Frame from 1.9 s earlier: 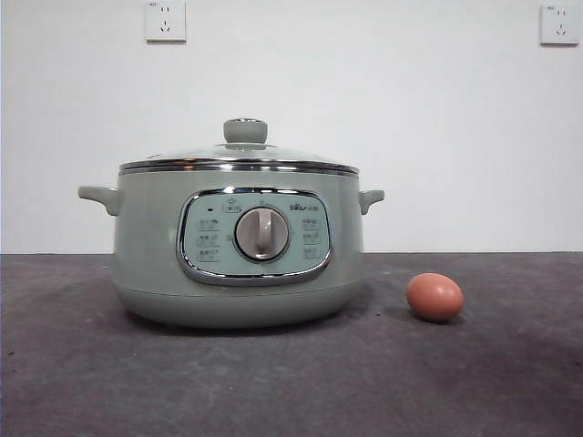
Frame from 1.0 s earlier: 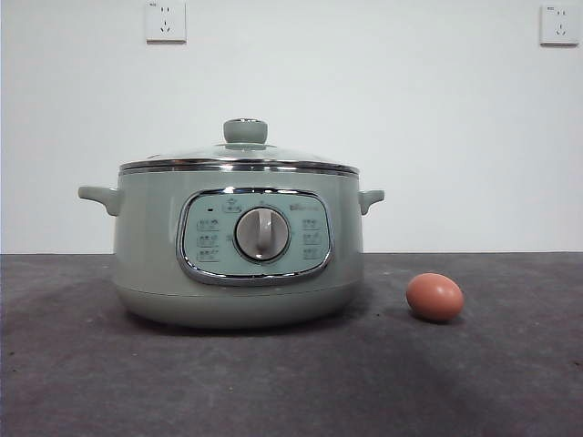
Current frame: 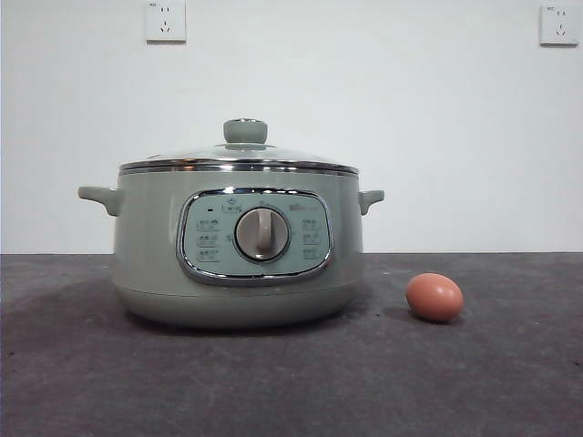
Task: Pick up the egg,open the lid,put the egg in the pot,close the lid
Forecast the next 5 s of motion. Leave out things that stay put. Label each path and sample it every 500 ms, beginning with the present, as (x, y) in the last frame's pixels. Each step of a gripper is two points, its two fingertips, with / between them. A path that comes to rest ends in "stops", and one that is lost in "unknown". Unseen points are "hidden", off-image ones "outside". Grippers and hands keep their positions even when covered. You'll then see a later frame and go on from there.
glass pot lid with knob: (240, 154) (240, 154) (240, 154) (240, 154) (240, 154) (240, 154) (239, 153) (238, 152) (238, 104) hidden hidden
left gripper: outside outside outside outside (159, 44)/(205, 20) (202, 117)/(256, 103) (223, 144)/(269, 136) (224, 142)/(264, 137) (219, 81)/(263, 78) outside outside
right gripper: outside outside outside outside outside outside outside outside outside (467, 83)/(540, 133) (409, 214)/(483, 234)

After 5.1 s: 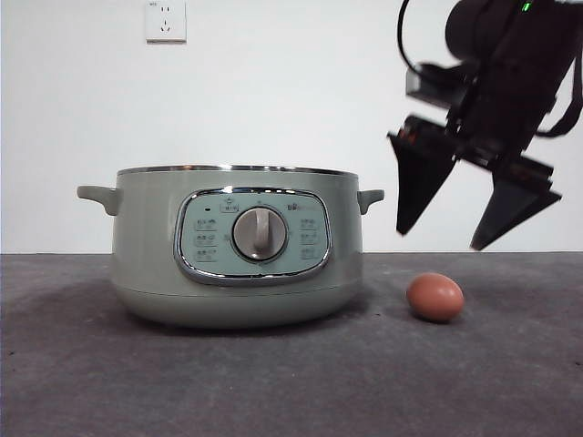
brown egg: (435, 297) (435, 297) (447, 299) (409, 120) (287, 100) hidden hidden hidden hidden hidden hidden
right gripper: (401, 233)/(475, 249) (403, 282)/(464, 289) (419, 303)/(470, 299) (385, 121)/(434, 119) (264, 97)/(307, 104) (235, 198)/(277, 204) (230, 249)/(275, 253) (222, 185)/(275, 193) outside outside outside

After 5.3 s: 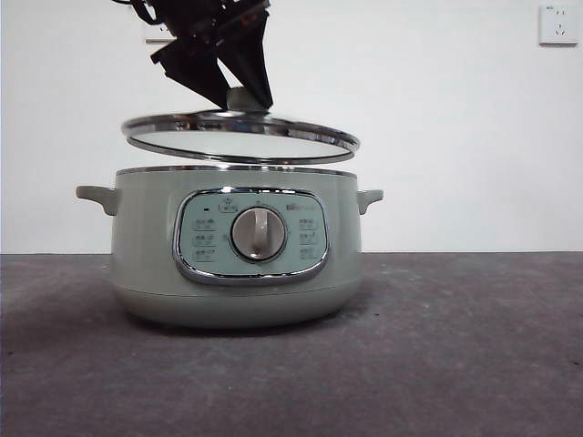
glass pot lid with knob: (241, 133) (248, 150) (245, 152) (242, 151) (240, 151) (230, 150) (228, 147) (228, 146) (227, 149) stops
left gripper: (228, 110)/(270, 107) (232, 137)/(273, 133) (230, 139)/(270, 135) (227, 140)/(267, 136) (225, 140)/(265, 136) (216, 138)/(257, 134) (213, 131)/(254, 127) (212, 130)/(252, 127) (213, 135)/(254, 133) (213, 139)/(254, 135) (206, 136)/(253, 126)

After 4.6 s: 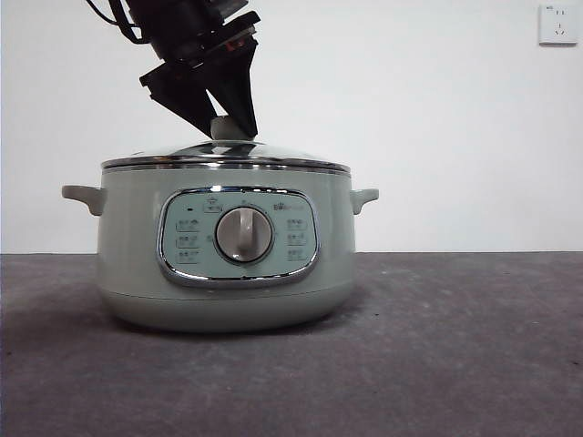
left gripper: (213, 139)/(254, 136) (205, 135)/(253, 124) (191, 114)/(245, 93) outside outside outside outside outside outside outside outside

